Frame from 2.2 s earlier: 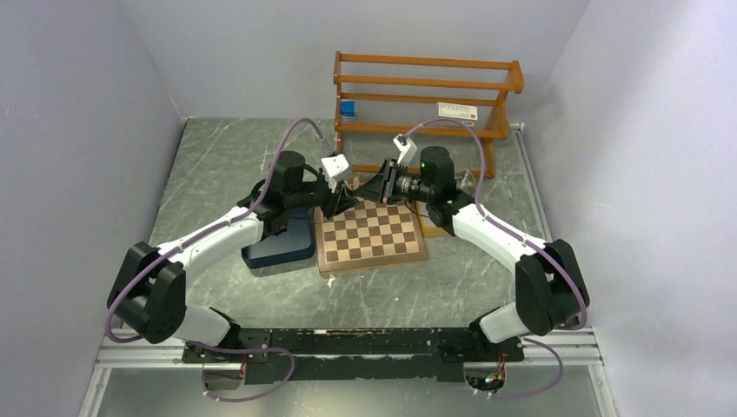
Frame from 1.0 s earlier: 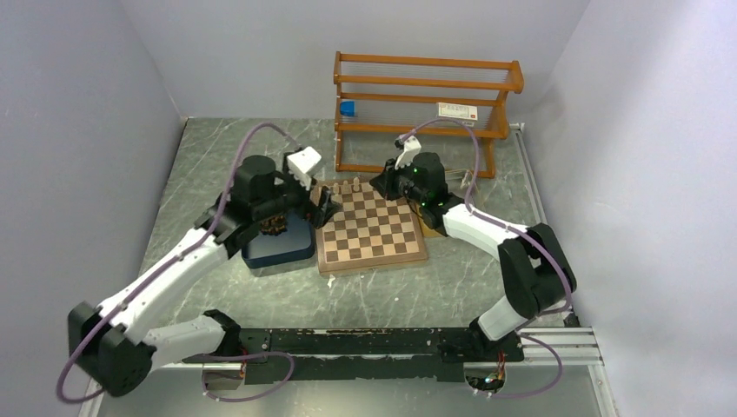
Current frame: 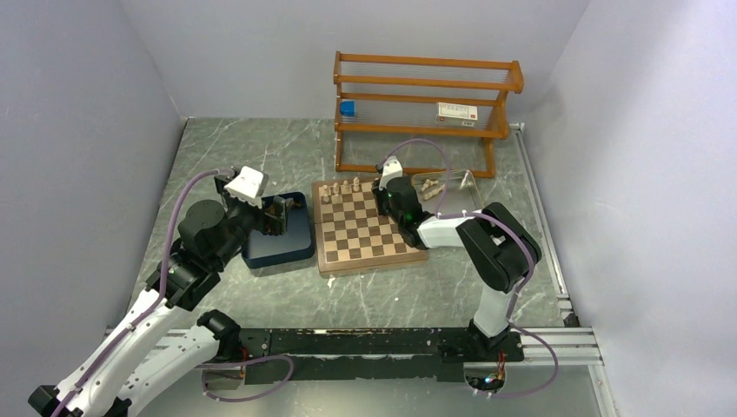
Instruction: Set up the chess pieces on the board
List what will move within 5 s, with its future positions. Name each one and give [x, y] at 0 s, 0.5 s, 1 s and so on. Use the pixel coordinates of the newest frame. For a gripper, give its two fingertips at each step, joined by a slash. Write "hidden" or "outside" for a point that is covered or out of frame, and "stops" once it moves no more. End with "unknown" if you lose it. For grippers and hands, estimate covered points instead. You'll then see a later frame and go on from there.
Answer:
robot's left gripper: [256, 182]/[291, 198] [256, 182]/[292, 198] [256, 182]/[292, 198] [256, 182]/[292, 198] [258, 182]/[293, 198] [260, 183]/[295, 199] [274, 191]/[306, 208] stops
robot's right gripper: [376, 193]/[378, 193] [377, 193]/[379, 192] [375, 194]/[381, 192] [374, 189]/[379, 188] [376, 185]/[385, 183] [388, 173]/[398, 172] [443, 173]/[448, 176] [441, 187]/[445, 191] [441, 186]/[446, 191] [438, 184]/[442, 190] [435, 182]/[439, 187]

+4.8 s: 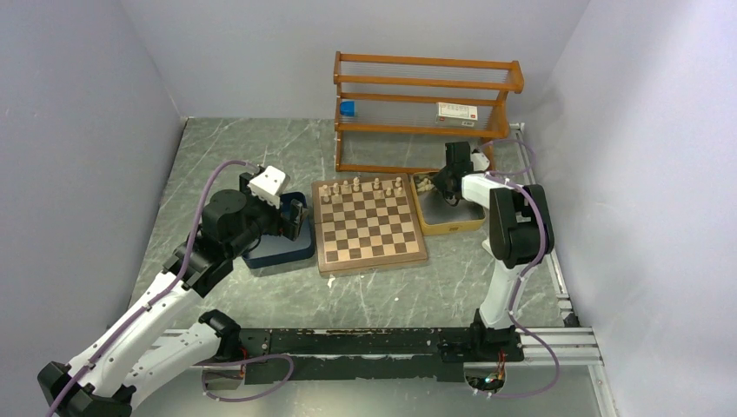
tall light wooden chess piece: [426, 188] [429, 192] [431, 195] [432, 196] [438, 186] [428, 164] [392, 159] [377, 159] [371, 158] [369, 162] [371, 169]
robot's left gripper: [276, 191]/[307, 209] [276, 191]/[307, 209] [276, 191]/[307, 209] [276, 191]/[307, 209] [286, 196]/[315, 210] [322, 187]/[343, 192] [344, 172]/[356, 178] [356, 170]/[365, 181] [366, 169]/[373, 180] [369, 175]/[371, 178] [361, 182]/[364, 184]
robot's right gripper: [435, 183]/[439, 188] [439, 186]/[443, 190] [437, 189]/[443, 194] [437, 192]/[439, 193] [444, 181]/[445, 182] [436, 146]/[437, 146] [385, 152]/[386, 151] [374, 153]/[375, 153] stops

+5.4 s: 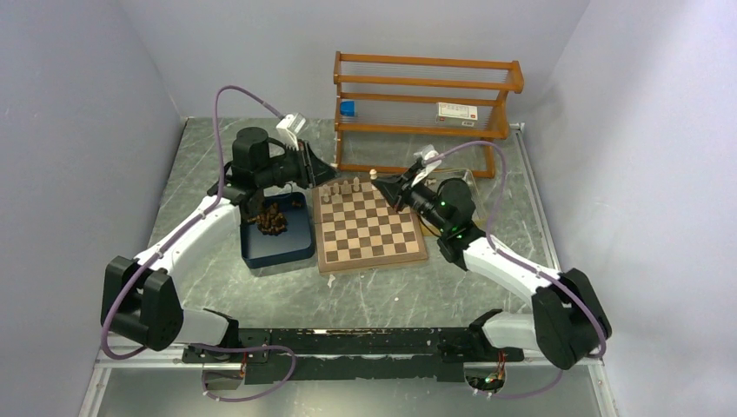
tall light wooden chess piece: [373, 176] [357, 202] [351, 213] [355, 219] [361, 224] hidden hidden hidden hidden hidden hidden
robot's left gripper: [337, 173]/[340, 174] [318, 190]/[322, 190] [312, 198]/[315, 198] [311, 198]/[315, 198] [311, 198]/[314, 199] [308, 202]/[312, 203] [298, 206]/[302, 207] stops
robot's right gripper: [373, 179]/[375, 178] [355, 211]/[356, 210] [347, 212]/[349, 211] [349, 217]/[352, 215] [357, 227]/[363, 223] [350, 213]/[365, 203] [349, 209]/[362, 202] [358, 226]/[366, 221] [358, 222]/[367, 217] stops

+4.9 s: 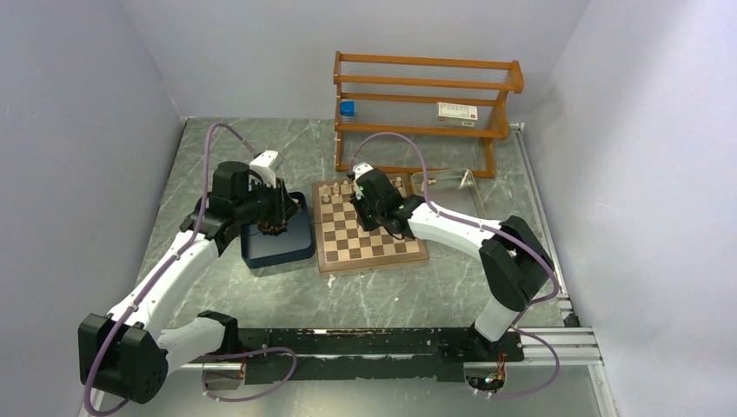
tall light wooden chess piece: hidden [360, 200] hidden hidden [366, 184] [366, 184] [366, 184] [363, 185] [342, 192] [325, 198] [316, 193]
robot's left gripper: [295, 207]/[300, 208] [295, 207]/[299, 208] [294, 206]/[299, 207] [294, 206]/[299, 207] [294, 205]/[298, 206] [294, 205]/[298, 206] [294, 205]/[298, 206] [307, 204]/[311, 204] [322, 194]/[324, 192] stops
robot's right gripper: [360, 220]/[363, 218] [363, 205]/[365, 204] [364, 180]/[366, 179] [365, 180]/[368, 180] [365, 178]/[367, 177] [366, 177]/[368, 176] [365, 178]/[372, 176] [363, 164]/[373, 162] [341, 203]/[356, 189] [320, 204]/[331, 193] [311, 198]/[319, 192]

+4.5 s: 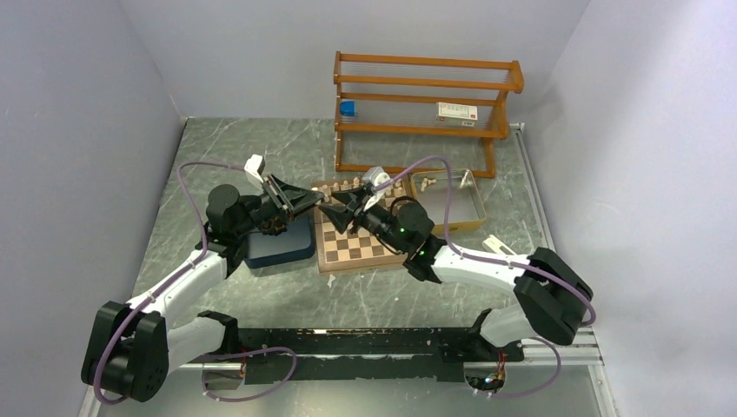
tall light wooden chess piece: [325, 198] [316, 193] [310, 190] [312, 191] hidden [339, 238] [337, 237] [338, 236] [344, 229] [350, 213] hidden
robot's left gripper: [322, 198]/[322, 195] [319, 194]/[319, 191] [315, 191]/[315, 188] [320, 197]/[319, 192] [331, 208]/[332, 202] [312, 192]/[320, 186] [302, 205]/[311, 203] [303, 207]/[311, 206] [312, 205]/[325, 207] [338, 207]/[343, 231] [346, 219]/[344, 241]
robot's right gripper: [319, 204]/[330, 193] [311, 198]/[319, 192] [307, 195]/[315, 190] [314, 199]/[320, 195] [334, 208]/[334, 207] [335, 225]/[344, 219] [336, 243]/[345, 236] [338, 240]/[342, 237] [345, 226]/[346, 225] [351, 222]/[351, 221] [350, 234]/[350, 234]

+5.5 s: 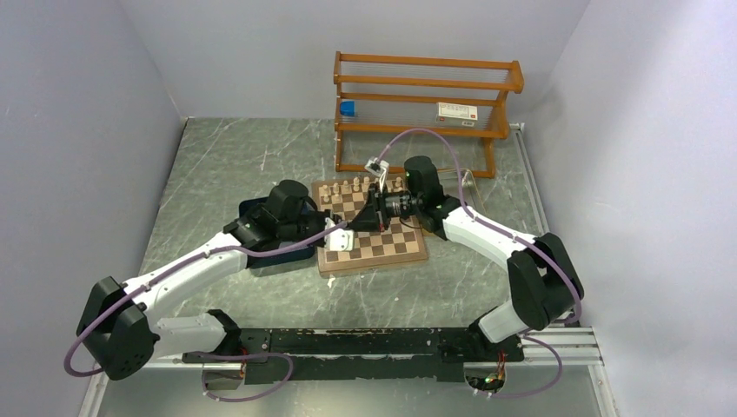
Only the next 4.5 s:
robot's left gripper: [345, 224]/[345, 230] [347, 217]/[348, 221] [347, 210]/[352, 222] [333, 198]/[350, 229] [278, 187]/[307, 193] [276, 200]/[305, 208] stops
robot's right gripper: [347, 227]/[348, 227] [348, 215]/[349, 214] [351, 207]/[351, 207] [375, 171]/[376, 171] [385, 169]/[386, 169] [388, 174]/[388, 174] [389, 177]/[390, 177] [394, 167]/[394, 167] [391, 171]/[391, 171] [385, 169]/[385, 168]

